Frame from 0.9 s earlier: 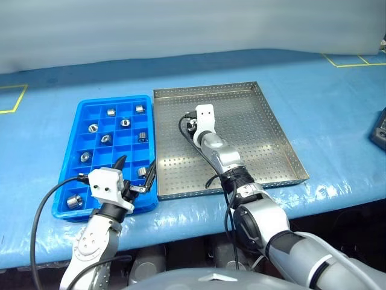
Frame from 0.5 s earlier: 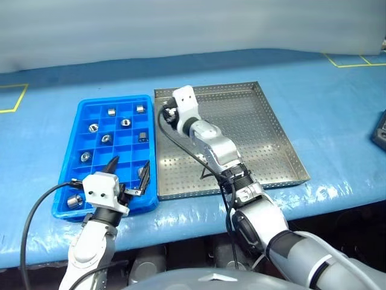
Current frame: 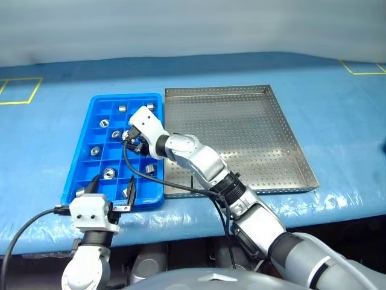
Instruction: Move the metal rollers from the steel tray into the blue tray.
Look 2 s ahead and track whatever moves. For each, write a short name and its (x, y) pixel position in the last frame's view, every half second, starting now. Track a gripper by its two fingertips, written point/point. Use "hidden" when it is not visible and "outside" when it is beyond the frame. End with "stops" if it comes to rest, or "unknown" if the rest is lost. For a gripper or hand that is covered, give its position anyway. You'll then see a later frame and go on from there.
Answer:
metal roller: (127, 136) (138, 147) (137, 150) (121, 158) hidden
left gripper: (99, 175)/(133, 175) (94, 179)/(130, 178) (100, 168)/(134, 171) (99, 131)/(133, 138) (114, 129)/(145, 138)
right gripper: (124, 141)/(131, 133) (132, 150)/(141, 142) (127, 152)/(145, 137) (163, 144)/(183, 127) (183, 161)/(202, 144)

